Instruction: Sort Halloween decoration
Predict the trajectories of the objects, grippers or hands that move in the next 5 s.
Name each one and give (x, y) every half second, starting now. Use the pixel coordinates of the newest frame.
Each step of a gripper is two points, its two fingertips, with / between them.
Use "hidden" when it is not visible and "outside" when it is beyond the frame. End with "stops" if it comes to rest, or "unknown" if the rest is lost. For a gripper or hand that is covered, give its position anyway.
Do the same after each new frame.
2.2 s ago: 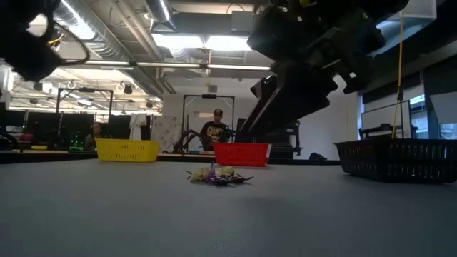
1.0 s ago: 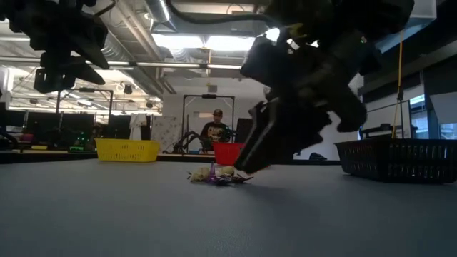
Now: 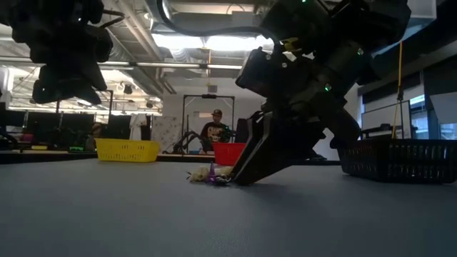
orange toy spider: (239, 180) (238, 180) (237, 180) (242, 175) (251, 140) (250, 101) (253, 111) (257, 120) hidden hidden hidden
robot's left gripper: (100, 100)/(104, 89) (103, 96)/(107, 84) (104, 96)/(108, 85) (103, 96)/(107, 84) (105, 96)/(109, 85) (127, 88)/(130, 79) (151, 56)/(151, 47) (151, 54)/(151, 46) (151, 55)/(151, 46) (151, 55)/(151, 46) (155, 58)/(155, 49)
robot's right gripper: (241, 192)/(235, 186) (241, 193)/(236, 187) (239, 191)/(237, 189) (238, 189)/(238, 188) (251, 138)/(250, 138) (241, 91)/(241, 90) (248, 109)/(248, 108) (254, 120)/(255, 120) stops

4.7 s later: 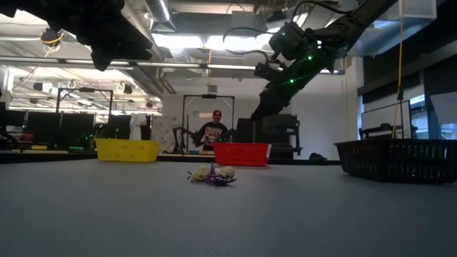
robot's left gripper: (151, 55)/(151, 46) (168, 60)/(168, 50) (195, 83)/(194, 77) (212, 114)/(212, 111) (206, 157)/(205, 159) (197, 168)/(197, 170) (193, 174)/(192, 176) (191, 177)/(188, 179) (193, 172)/(193, 175) stops

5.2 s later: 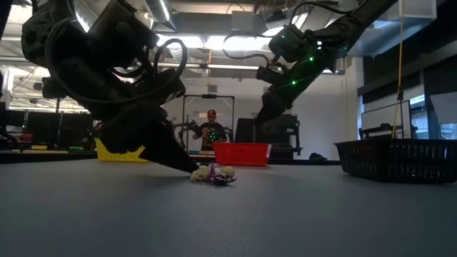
black toy spider: (199, 169) (208, 165) (218, 156) (227, 144) (226, 137) (239, 111) (239, 109) (235, 114) (230, 119) stops
robot's left gripper: (196, 169)/(196, 169) (205, 158)/(205, 158) (212, 149)/(212, 149) (224, 138)/(224, 138) (226, 133)/(226, 133) (236, 108)/(236, 108) (239, 107)/(239, 107) (230, 115)/(230, 115) stops
robot's right gripper: (255, 124)/(258, 122) (256, 125)/(259, 122) (256, 120)/(259, 118) (258, 99)/(260, 99) (254, 85)/(252, 86) (252, 65)/(248, 68) stops

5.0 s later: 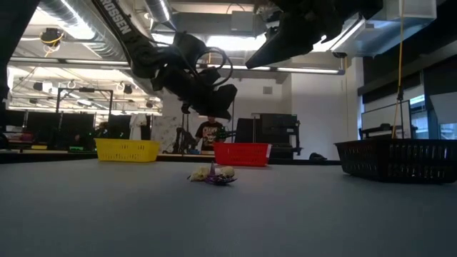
robot's left gripper: (228, 115)/(228, 115) (227, 115)/(229, 115) (230, 114)/(233, 114) (245, 100)/(248, 98) (219, 97)/(220, 95) (207, 93)/(207, 91) stops
robot's right gripper: (251, 64)/(247, 66) (251, 64)/(247, 66) (251, 64)/(247, 66) (252, 64)/(248, 67) (255, 69)/(251, 72) (254, 97)/(250, 103) (230, 131)/(232, 134) (227, 163)/(231, 162) (225, 177)/(230, 176) stops

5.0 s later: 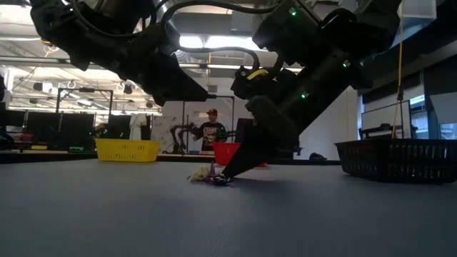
small ivory toy skull: (227, 172) (233, 172) (242, 118) (233, 76) (227, 54) (222, 42) (219, 37) (215, 31) (214, 27) stops
robot's left gripper: (205, 96)/(206, 94) (206, 95)/(206, 92) (207, 89)/(206, 86) (211, 51)/(209, 50) (211, 29)/(208, 30) (213, 26)/(211, 25) (215, 24)/(209, 22) (215, 22)/(210, 22) stops
robot's right gripper: (227, 177)/(229, 177) (233, 175)/(235, 175) (242, 123)/(242, 124) (235, 70)/(235, 75) (227, 40)/(227, 47) (226, 39)/(226, 46) (223, 38)/(223, 44) (218, 24)/(218, 31) (216, 19)/(215, 26) stops

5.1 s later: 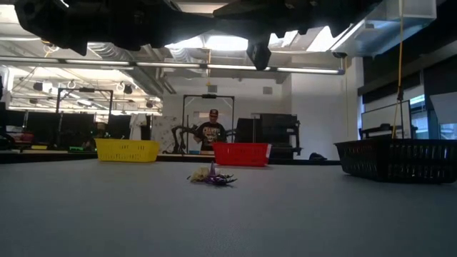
robot's left gripper: (215, 21)/(214, 21) (215, 22)/(214, 22) (215, 25)/(215, 25) (209, 53)/(210, 53) (188, 89)/(190, 89) (168, 114)/(169, 114) (144, 118)/(145, 118) (138, 121)/(139, 121) (137, 121)/(141, 121) (136, 120)/(142, 122) (179, 98)/(182, 94)
robot's right gripper: (215, 19)/(214, 26) (214, 15)/(214, 31) (219, 21)/(219, 44) (238, 61)/(236, 77) (244, 72)/(241, 87) (251, 82)/(247, 94) (248, 91)/(246, 99) stops

